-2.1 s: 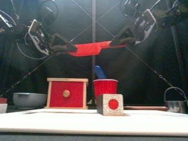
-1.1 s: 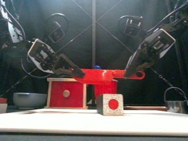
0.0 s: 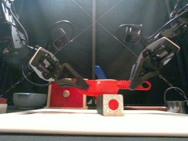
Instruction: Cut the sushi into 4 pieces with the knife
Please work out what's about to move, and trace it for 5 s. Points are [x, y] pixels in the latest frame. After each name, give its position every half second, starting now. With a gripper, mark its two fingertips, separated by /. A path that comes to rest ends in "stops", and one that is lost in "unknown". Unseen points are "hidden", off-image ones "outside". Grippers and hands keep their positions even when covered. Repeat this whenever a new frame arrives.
red plastic knife: [107, 87] [108, 96] [107, 102] [107, 100] [108, 94] [108, 88] [109, 86] [109, 96] [109, 102] [108, 102] [109, 87]
robot's left gripper: [79, 78]/[78, 78] [79, 83]/[79, 83] [77, 98]/[77, 98] [80, 90]/[80, 90] [79, 67]/[79, 66] [78, 73]/[77, 73] [77, 81]/[76, 80] [74, 88]/[74, 87] [75, 102]/[74, 102] [78, 95]/[78, 95] [79, 70]/[79, 70]
robot's right gripper: [132, 80]/[131, 80] [134, 89]/[134, 89] [133, 94]/[132, 94] [129, 90]/[129, 90] [133, 67]/[132, 67] [134, 75]/[134, 75] [136, 79]/[135, 79] [137, 88]/[137, 89] [138, 96]/[138, 96] [134, 94]/[133, 95] [134, 70]/[133, 70]

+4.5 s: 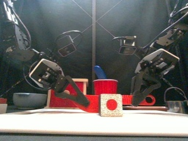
red plastic knife: [108, 102] [109, 88] [110, 78] [112, 83] [111, 83] [111, 80] [110, 75] [109, 70] [110, 80] [111, 81] [111, 77]
robot's left gripper: [78, 95]/[78, 95] [79, 70]/[79, 70] [76, 70]/[76, 69] [75, 80]/[75, 80] [73, 81]/[72, 81] [73, 79]/[73, 79] [76, 76]/[76, 75] [75, 59]/[74, 59] [73, 70]/[73, 70] [73, 69]/[73, 69] [75, 55]/[74, 54]
robot's right gripper: [134, 95]/[133, 95] [134, 71]/[133, 71] [139, 70]/[138, 71] [141, 78]/[141, 79] [140, 80]/[139, 80] [139, 76]/[138, 77] [136, 74]/[135, 74] [137, 59]/[136, 59] [141, 74]/[140, 75] stops

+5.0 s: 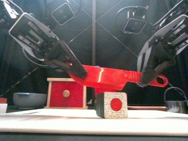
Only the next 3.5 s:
red plastic knife: [111, 77] [111, 78] [111, 80] [112, 81] [110, 84] [107, 98] [110, 103] [109, 102]
robot's left gripper: [75, 56]/[74, 55] [73, 58]/[72, 57] [72, 65]/[71, 65] [70, 77]/[69, 77] [67, 85]/[66, 85] [69, 91]/[68, 91] [77, 96]/[77, 95] [81, 91]/[81, 91]
robot's right gripper: [141, 74]/[140, 74] [140, 72]/[140, 72] [140, 72]/[140, 73] [140, 75]/[140, 76] [138, 78]/[137, 78] [138, 85]/[138, 86] [140, 94]/[140, 94] [135, 88]/[134, 88]

